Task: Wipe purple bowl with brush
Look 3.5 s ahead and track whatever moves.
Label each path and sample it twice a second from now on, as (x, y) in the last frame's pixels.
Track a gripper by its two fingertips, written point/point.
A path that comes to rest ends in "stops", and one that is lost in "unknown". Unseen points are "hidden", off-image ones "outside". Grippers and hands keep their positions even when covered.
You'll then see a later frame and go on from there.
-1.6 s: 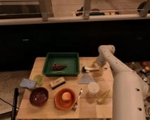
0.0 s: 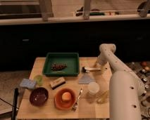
gray triangular cloth: (86, 80) (86, 80) (86, 80) (86, 81) (86, 83) stops
robot's right gripper: (100, 74)/(95, 67) (102, 75)/(94, 65) (101, 75)/(94, 66) (100, 74)/(95, 68) (98, 71)/(97, 70) (99, 71)/(99, 71) (100, 71)/(100, 71) (100, 69)/(99, 69)

